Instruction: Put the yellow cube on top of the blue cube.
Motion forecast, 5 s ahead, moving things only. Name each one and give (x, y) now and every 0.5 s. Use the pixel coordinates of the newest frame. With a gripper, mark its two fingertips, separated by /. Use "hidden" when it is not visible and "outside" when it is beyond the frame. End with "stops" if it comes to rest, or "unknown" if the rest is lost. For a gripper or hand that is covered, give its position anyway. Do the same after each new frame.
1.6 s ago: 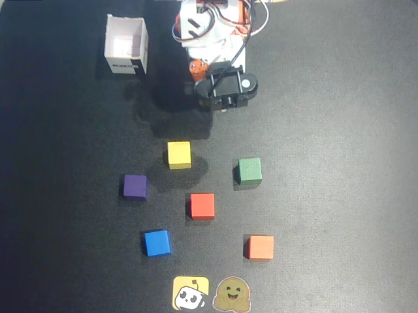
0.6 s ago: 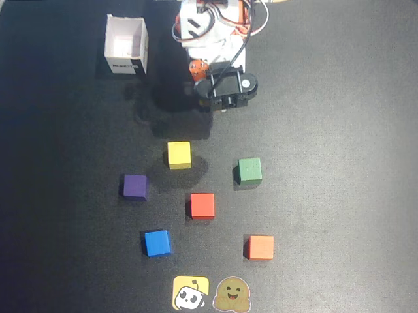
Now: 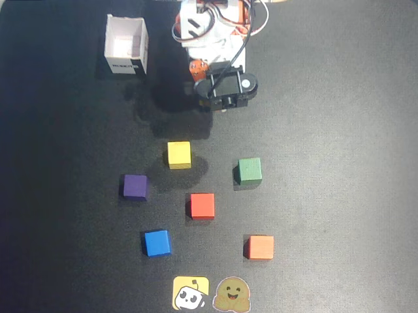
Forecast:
gripper: (219, 110)/(218, 110) (219, 110)/(218, 110) (219, 110)/(218, 110) (219, 110)/(218, 110) (217, 111)/(206, 111) (210, 116)/(198, 115) (196, 132)/(180, 129) (194, 145)/(171, 140) (193, 151)/(169, 150) (193, 156)/(171, 155) (194, 154)/(180, 154)

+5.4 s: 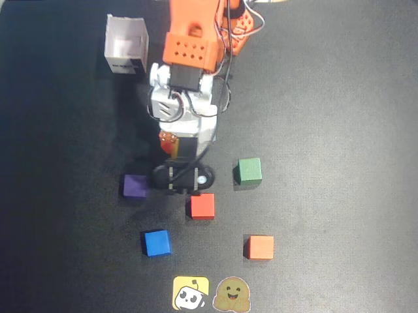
yellow cube: (182, 153) (172, 159) (159, 196) (156, 220) (157, 229) (155, 232) stops
gripper: (193, 154)/(178, 152) (182, 166)/(167, 161) (169, 201)/(154, 196) (165, 223)/(150, 219) (168, 230)/(153, 227) (165, 234)/(150, 230) (164, 240)/(149, 235) (163, 240)/(148, 235) (165, 243)/(143, 235) stops

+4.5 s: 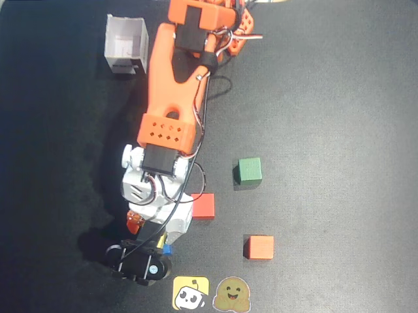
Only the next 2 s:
gripper: (165, 244)/(143, 237) (165, 244)/(143, 236) (179, 193)/(177, 192) (191, 151)/(190, 151) (202, 124)/(201, 124)

